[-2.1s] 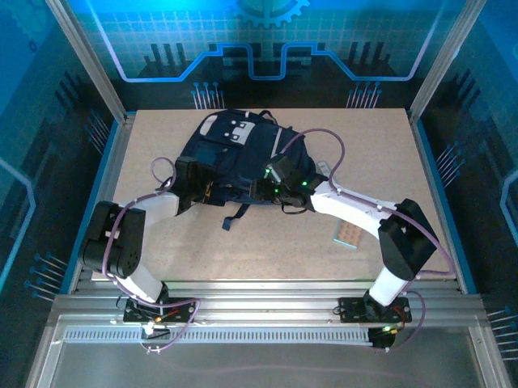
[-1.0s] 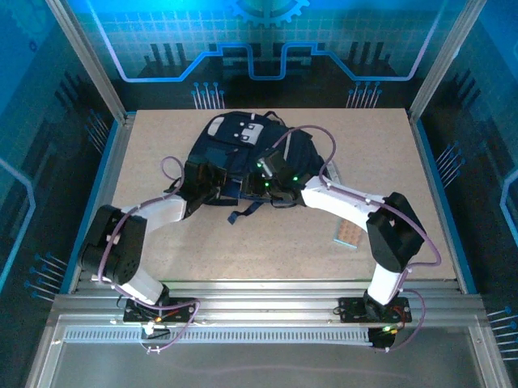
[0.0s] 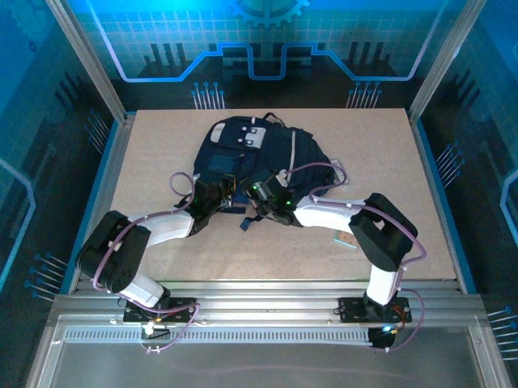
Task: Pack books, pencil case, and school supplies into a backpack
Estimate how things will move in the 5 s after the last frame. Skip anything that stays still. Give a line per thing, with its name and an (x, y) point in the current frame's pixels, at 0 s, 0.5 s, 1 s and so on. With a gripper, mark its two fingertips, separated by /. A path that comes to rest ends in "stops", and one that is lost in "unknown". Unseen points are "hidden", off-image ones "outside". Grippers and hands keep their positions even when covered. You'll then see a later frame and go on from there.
navy blue backpack: (263, 163) (263, 163) (263, 163) (261, 161) (261, 161) (261, 161) (257, 159) (254, 156) (253, 152) (244, 154) (246, 154)
left gripper: (234, 182)/(233, 187) (235, 182)/(234, 187) (235, 182)/(235, 187) (232, 179)/(232, 184) (231, 178)/(231, 183) (231, 178)/(231, 183) (225, 174)/(225, 180) (219, 166)/(217, 172) (215, 146)/(212, 159) (213, 149)/(205, 177) (228, 174)/(224, 183)
right gripper: (241, 187)/(245, 195) (242, 187)/(246, 195) (245, 189)/(249, 197) (267, 188)/(271, 195) (258, 190)/(260, 197) (258, 195)/(261, 202) (264, 193)/(267, 200) (272, 187)/(276, 194) (274, 178)/(278, 186) (236, 175)/(240, 183) (240, 183)/(244, 192)

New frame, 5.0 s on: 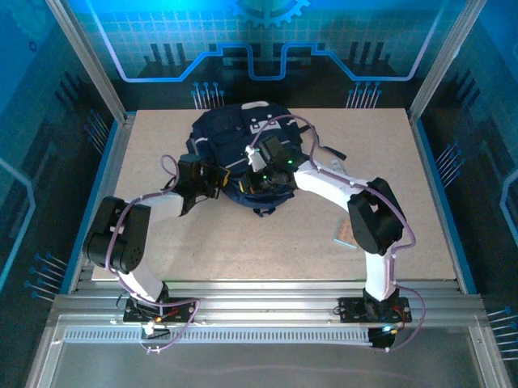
navy blue backpack: (246, 154) (248, 155) (250, 155) (246, 158) (232, 165) (228, 165) (231, 165) (233, 168) (233, 168) (234, 168) (238, 166)
left gripper: (228, 174)/(224, 183) (217, 167)/(212, 179) (206, 159)/(199, 174) (205, 161)/(197, 180) (219, 175)/(209, 201) (225, 186)/(217, 206) (226, 184)/(216, 205) (227, 175)/(211, 206) (214, 169)/(196, 201) (216, 174)/(199, 205) (229, 179)/(217, 204)
right gripper: (240, 183)/(244, 192) (264, 174)/(270, 183) (288, 165)/(297, 175) (287, 167)/(298, 176) (248, 183)/(263, 193) (241, 191)/(257, 203) (255, 186)/(269, 198) (271, 175)/(279, 186) (251, 182)/(267, 194) (237, 189)/(245, 198) (243, 181)/(247, 190)

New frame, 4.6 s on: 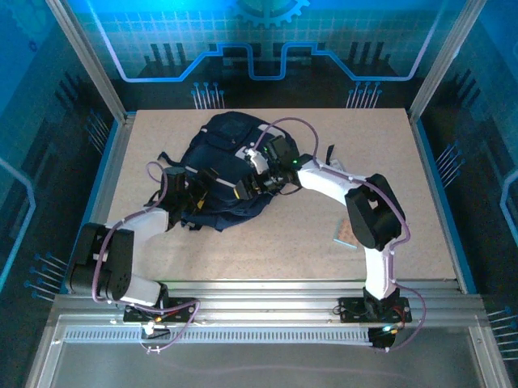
navy blue backpack: (234, 168) (239, 165) (244, 163) (247, 160) (247, 159) (247, 158) (245, 162) (239, 171) (247, 172) (252, 174) (253, 171)
left gripper: (217, 175)/(200, 206) (232, 180)/(221, 204) (248, 185)/(243, 201) (257, 187)/(255, 199) (256, 187)/(253, 198) (257, 181)/(253, 193) (260, 184)/(256, 196) (255, 191)/(251, 203) (234, 193)/(231, 205) (267, 197)/(265, 208) (275, 196)/(273, 206)
right gripper: (235, 190)/(240, 199) (245, 179)/(249, 188) (255, 168)/(258, 178) (262, 161)/(264, 170) (264, 159)/(265, 168) (263, 159)/(264, 168) (265, 161)/(266, 170) (270, 164)/(271, 173) (276, 154)/(276, 163) (280, 152)/(281, 164) (277, 175)/(278, 188)

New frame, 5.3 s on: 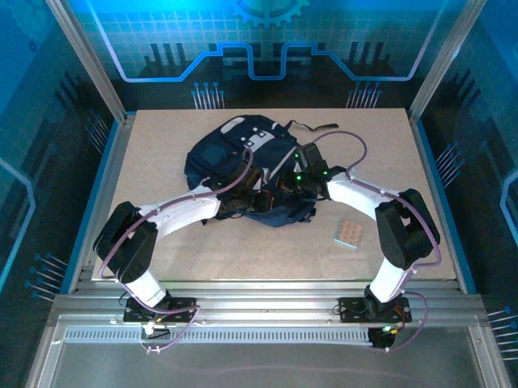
small orange notebook with blue spine: (349, 234) (349, 234) (349, 234) (349, 234) (349, 234) (349, 231) (339, 208) (294, 170) (276, 165) (269, 165) (264, 166)
left gripper: (271, 200)/(269, 210) (240, 192)/(238, 203) (248, 176)/(245, 192) (269, 177)/(263, 192) (280, 176)/(273, 189) (269, 166)/(264, 176) (261, 157)/(259, 166) (261, 154)/(260, 164) stops
right gripper: (279, 179)/(281, 188) (270, 175)/(271, 184) (265, 171)/(266, 187) (312, 203)/(331, 216) (336, 226)/(366, 238) (336, 230)/(359, 242) (329, 207)/(343, 217) (284, 167)/(294, 178) (263, 155)/(275, 168) (265, 160)/(272, 171) (278, 155)/(283, 167)

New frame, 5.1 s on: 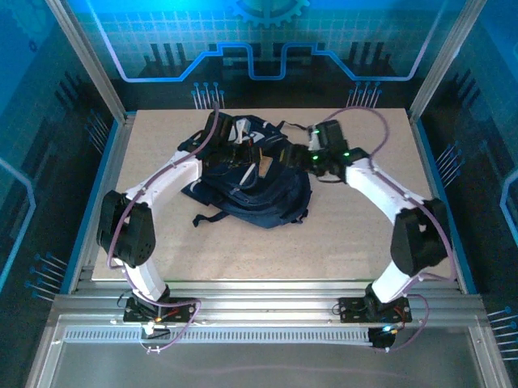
clear plastic pencil case: (340, 172) (340, 172) (340, 174) (339, 176) (343, 176) (295, 171) hidden hidden hidden hidden hidden
left gripper: (261, 151)/(261, 161) (261, 153)/(260, 162) (260, 154)/(259, 163) (259, 154)/(258, 164) (259, 154)/(258, 164) (262, 154)/(261, 163) (266, 151)/(263, 162) (271, 148)/(265, 161) (275, 145)/(267, 159) (266, 157)/(258, 170) (257, 168)/(250, 180)
right gripper: (282, 153)/(287, 166) (316, 164)/(348, 182) (322, 166)/(347, 183) (329, 168)/(346, 184) (334, 170)/(350, 181) (288, 166)/(300, 178) (281, 166)/(291, 178) (284, 166)/(293, 178) (288, 166)/(295, 179) (286, 175)/(292, 187) (284, 185)/(288, 195)

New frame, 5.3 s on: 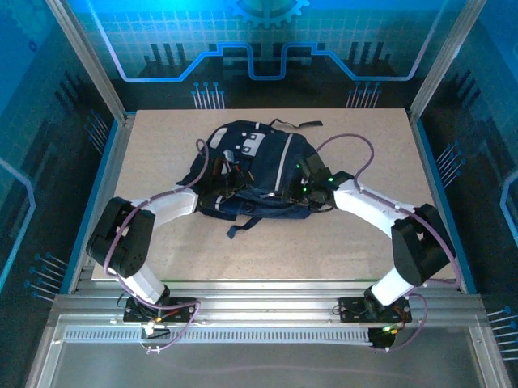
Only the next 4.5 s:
navy blue backpack: (254, 171) (264, 172) (271, 174) (272, 174) (274, 175) (273, 174) (270, 171) (270, 168) (281, 169) (279, 171)
left gripper: (251, 175)/(244, 186) (263, 178)/(256, 188) (272, 179)/(266, 189) (273, 179)/(266, 189) (274, 179)/(268, 188) (274, 179)/(267, 188) (269, 172)/(263, 182) (265, 163)/(260, 174) (263, 148)/(254, 161) (254, 159)/(237, 183)
right gripper: (282, 191)/(286, 200) (280, 193)/(283, 201) (278, 195)/(281, 202) (279, 198)/(284, 204) (286, 200)/(291, 205) (290, 199)/(294, 205) (299, 191)/(303, 198) (300, 187)/(305, 194) (272, 196)/(277, 204) (262, 195)/(266, 203)

